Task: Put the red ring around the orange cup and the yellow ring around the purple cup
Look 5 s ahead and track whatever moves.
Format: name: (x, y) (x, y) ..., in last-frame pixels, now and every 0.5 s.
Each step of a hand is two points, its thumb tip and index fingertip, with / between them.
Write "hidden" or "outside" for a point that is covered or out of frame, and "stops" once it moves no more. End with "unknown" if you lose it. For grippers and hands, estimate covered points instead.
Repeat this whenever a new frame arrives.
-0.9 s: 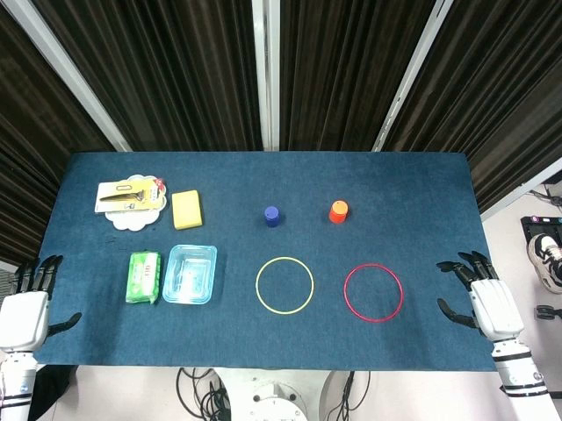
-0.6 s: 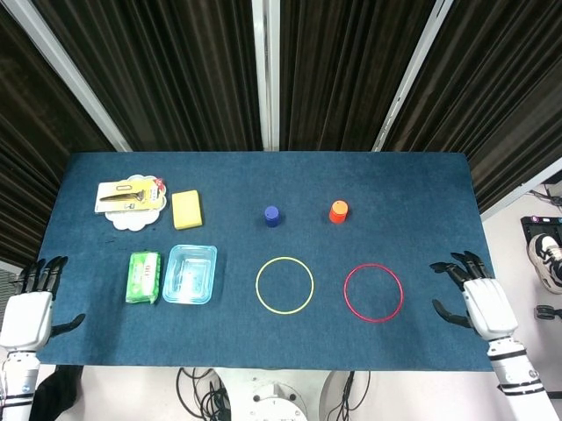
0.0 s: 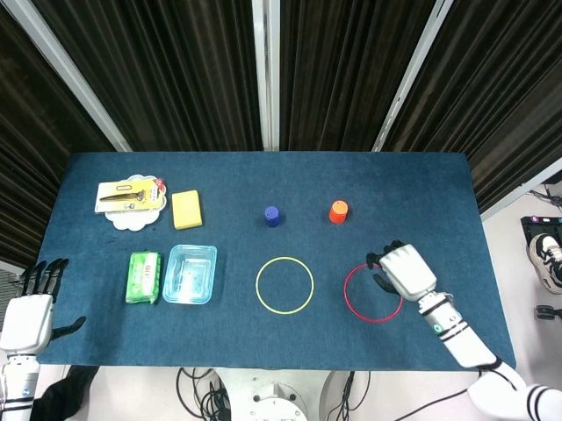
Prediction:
red ring: (373, 293) (373, 293) (373, 293) (373, 294) (384, 274) (382, 236) (358, 210) (342, 215) stops
right robot hand: (374, 275)/(370, 267) (361, 275)/(355, 269) (357, 274)/(350, 269) (354, 274)/(349, 269) (367, 250)/(364, 246) (369, 213)/(367, 207) (350, 188)/(347, 182) (330, 203)/(317, 154) (321, 258)/(310, 246) (312, 282)/(303, 275) (307, 294)/(298, 289)

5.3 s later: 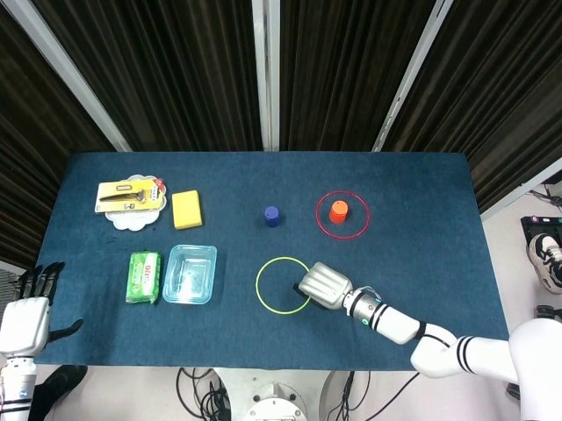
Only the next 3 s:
yellow ring: (284, 285) (289, 269) (298, 246) (288, 228) (271, 228) (271, 235) (272, 236)
right robot hand: (305, 294)/(297, 289) (309, 282)/(302, 277) (316, 265)/(310, 260) (309, 247)/(303, 238) (298, 243)/(289, 229) (329, 244)/(321, 220) (383, 245)/(375, 206)

